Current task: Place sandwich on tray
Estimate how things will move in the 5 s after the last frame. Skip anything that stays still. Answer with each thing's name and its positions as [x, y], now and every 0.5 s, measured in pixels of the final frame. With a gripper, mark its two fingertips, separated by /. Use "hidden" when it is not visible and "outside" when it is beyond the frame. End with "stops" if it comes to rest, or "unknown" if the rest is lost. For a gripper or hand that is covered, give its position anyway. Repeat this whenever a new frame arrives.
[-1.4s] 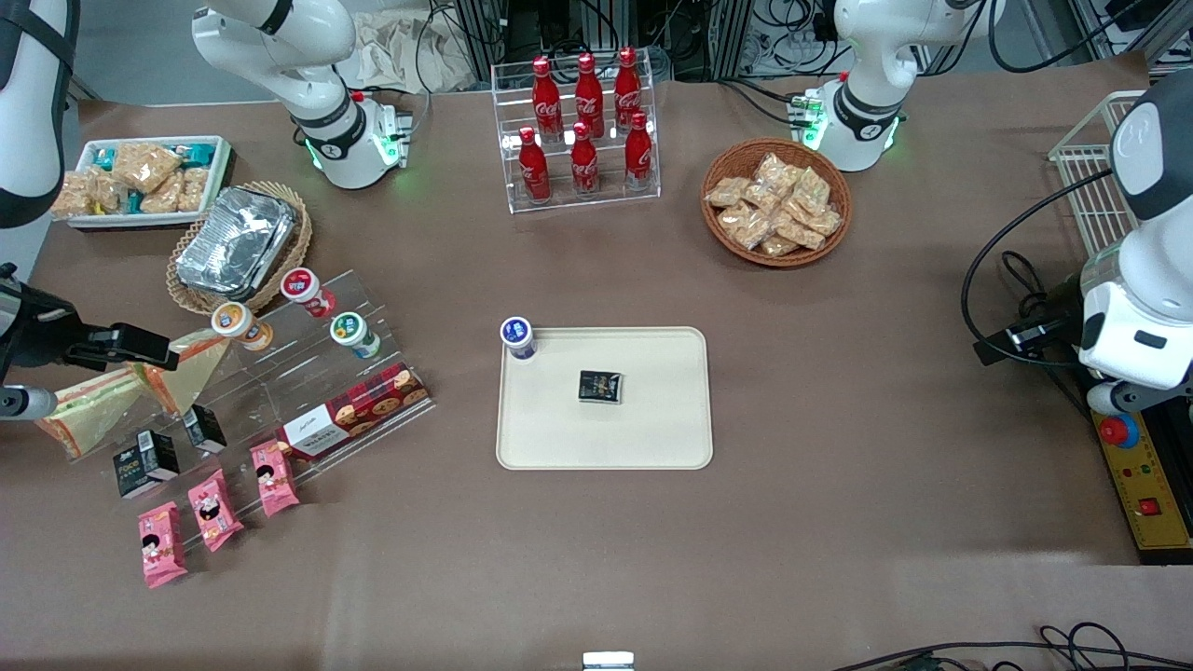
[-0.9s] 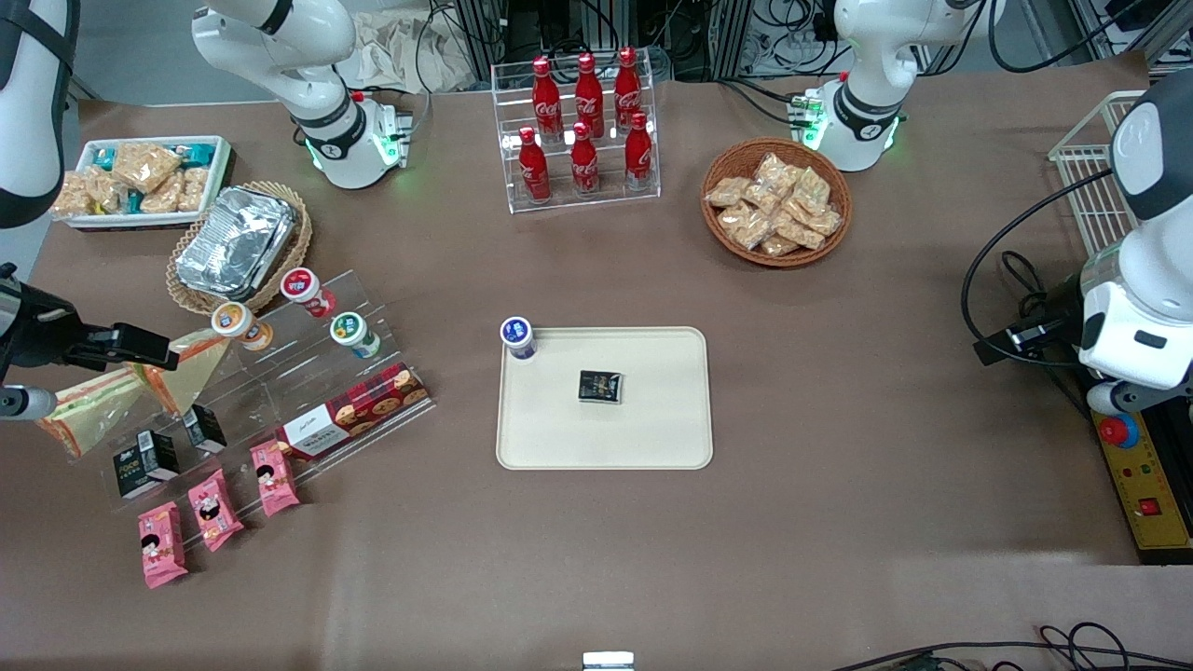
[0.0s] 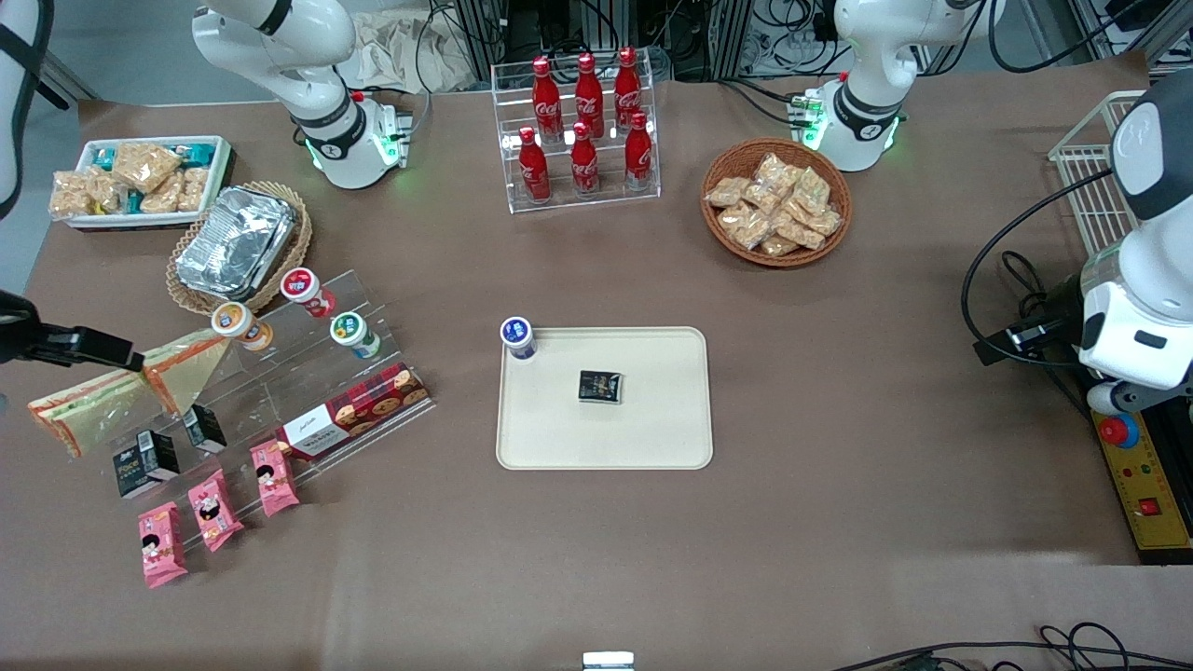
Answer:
wrapped triangular sandwich: [88, 410] [88, 410] [88, 410] [88, 410] [88, 410] [88, 410] [81, 413] [70, 419] [188, 427] [341, 435] [495, 434]
gripper: [76, 360]/[140, 364] [11, 359]/[69, 375] outside/[59, 404] [9, 392]/[61, 414] [33, 402]/[80, 424] [59, 404]/[91, 420] [58, 416]/[71, 422] [47, 418]/[63, 422] [131, 414]/[152, 412] [329, 420]/[348, 410] [498, 410]/[511, 397]

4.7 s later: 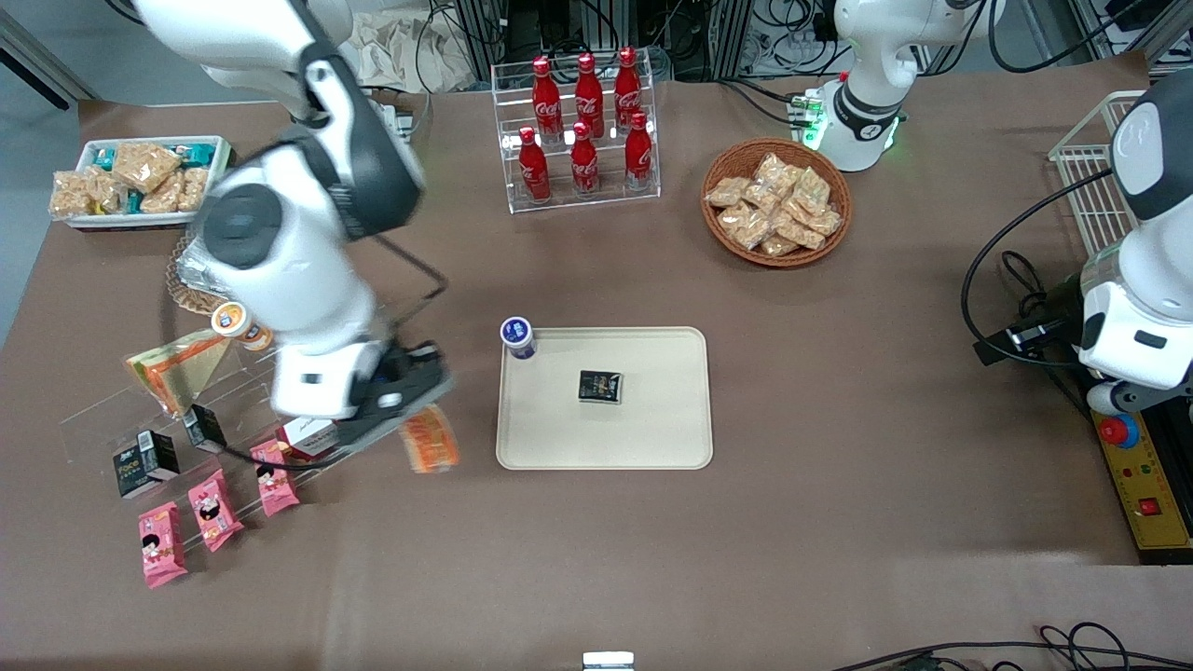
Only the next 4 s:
wrapped triangular sandwich: [427, 438] [548, 431] [575, 440] [587, 432] stops
gripper: [412, 419]/[429, 407] [529, 417]/[540, 402] [564, 435]/[573, 417] [586, 426]/[592, 408] [575, 437]/[600, 396] [510, 456]/[553, 414] [353, 460]/[412, 432] [247, 445]/[310, 426] [117, 399]/[185, 393]

